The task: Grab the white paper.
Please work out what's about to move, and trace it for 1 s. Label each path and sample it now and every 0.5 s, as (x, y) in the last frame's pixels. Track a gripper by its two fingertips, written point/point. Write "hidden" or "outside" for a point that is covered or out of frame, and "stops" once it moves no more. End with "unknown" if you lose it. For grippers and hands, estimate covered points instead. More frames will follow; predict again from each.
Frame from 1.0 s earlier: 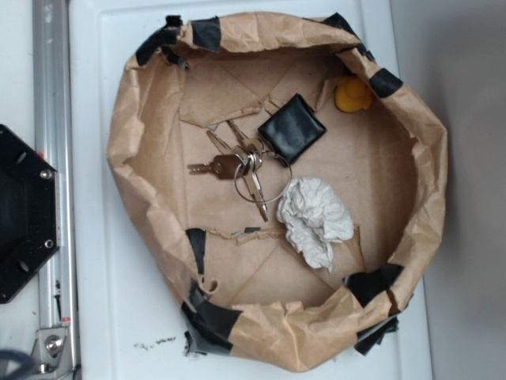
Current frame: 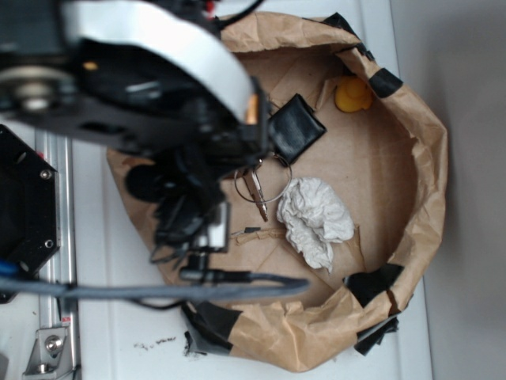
black robot gripper: (162, 127)/(251, 131) (254, 172)/(338, 183) (277, 215)/(348, 228)

